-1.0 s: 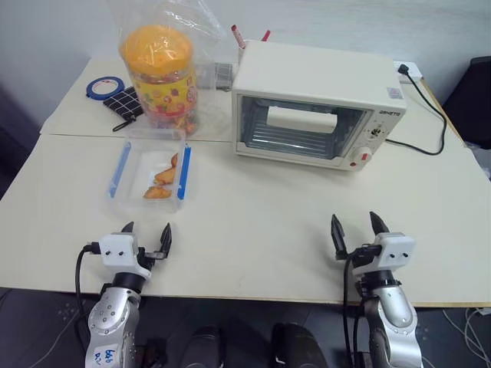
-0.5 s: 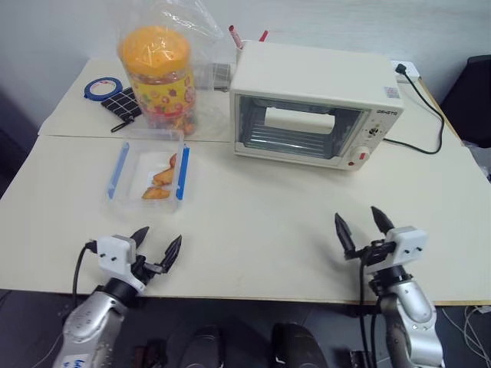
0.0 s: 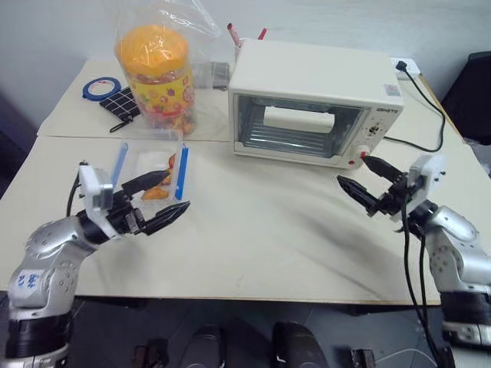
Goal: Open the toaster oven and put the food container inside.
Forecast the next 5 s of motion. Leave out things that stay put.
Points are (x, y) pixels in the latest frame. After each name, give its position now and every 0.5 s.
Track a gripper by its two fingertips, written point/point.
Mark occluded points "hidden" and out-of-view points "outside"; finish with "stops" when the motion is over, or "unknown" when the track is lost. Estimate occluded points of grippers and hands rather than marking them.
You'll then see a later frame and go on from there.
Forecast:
clear food container with blue clips: (151, 171) (151, 171) (151, 171) (151, 171) (151, 171) (151, 171) (160, 168) (158, 169) (155, 170) (156, 169) (165, 182)
glass toaster oven door with white handle: (298, 130) (298, 130) (294, 162) (292, 172) (287, 185) (285, 188) (292, 188) (290, 188) stops
left gripper: (170, 173)/(190, 202) (193, 176)/(209, 205) (200, 149)/(214, 170) (242, 145)/(247, 151) (259, 177)/(262, 180) (196, 163)/(212, 184) (77, 213)/(110, 224) (88, 212)/(114, 215) (132, 199)/(140, 203) (158, 190)/(156, 194) (139, 192)/(139, 195)
right gripper: (338, 176)/(363, 157) (309, 151)/(335, 131) (299, 207)/(323, 179) (297, 222)/(320, 191) (342, 251)/(368, 222) (321, 236)/(342, 199) (297, 231)/(311, 190) (294, 234)/(306, 193) (295, 236)/(307, 196) stops

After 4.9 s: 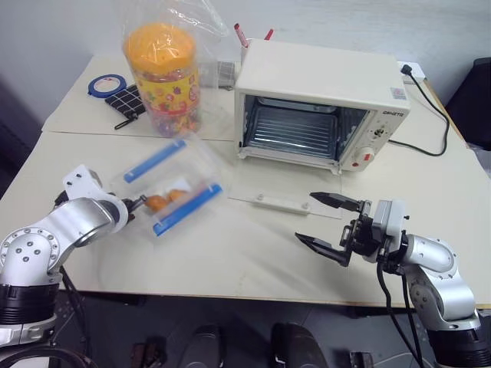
clear food container with blue clips: (168, 186) (151, 164) (256, 179) (287, 167) (298, 171) (294, 171) (297, 171) (298, 146) (298, 130) (296, 127) (295, 123)
left gripper: (145, 197)/(145, 200) (116, 169)/(117, 176) (216, 162)/(214, 170) (248, 157)/(247, 162) (265, 152)/(264, 157) (215, 150)/(224, 165) (240, 197)/(244, 204) (273, 171)/(274, 174) (261, 163)/(263, 168) (227, 173)/(230, 184) (192, 183)/(197, 199)
right gripper: (295, 234)/(309, 194) (300, 232)/(316, 193) (329, 234)/(354, 201) (348, 234)/(382, 203) (361, 238)/(398, 212) (357, 260)/(385, 232) (330, 232)/(336, 224) (329, 182)/(330, 179) (335, 174)/(336, 171) (341, 191)/(343, 188) (348, 207)/(349, 205)

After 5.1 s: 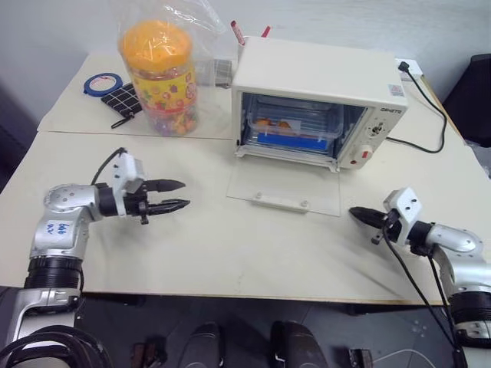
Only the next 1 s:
glass toaster oven door with white handle: (285, 187) (291, 160) (298, 127)
left gripper: (186, 185)/(190, 202) (180, 172)/(191, 196) (178, 162)/(196, 189)
right gripper: (349, 211)/(351, 209) (341, 171)/(343, 168) (339, 123)/(343, 120)

